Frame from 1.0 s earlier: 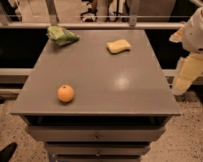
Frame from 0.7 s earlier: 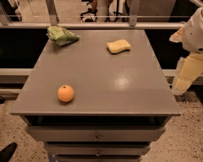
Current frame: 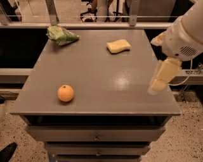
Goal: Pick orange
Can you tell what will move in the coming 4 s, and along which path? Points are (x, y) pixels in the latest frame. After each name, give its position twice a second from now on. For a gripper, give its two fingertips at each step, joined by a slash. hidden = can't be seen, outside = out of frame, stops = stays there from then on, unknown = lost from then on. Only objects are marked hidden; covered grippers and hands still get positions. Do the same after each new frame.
orange: (66, 94) (66, 94) (66, 94) (66, 94) (66, 94) (66, 94) (66, 94) (67, 88) (69, 79)
robot gripper: (152, 93)/(152, 42) (124, 97)/(127, 53) (100, 101)/(108, 62) (83, 104)/(93, 65) (76, 105)/(87, 66) (67, 106)/(78, 69) (59, 108)/(69, 72) (59, 98)/(65, 78) (61, 86)/(64, 73)

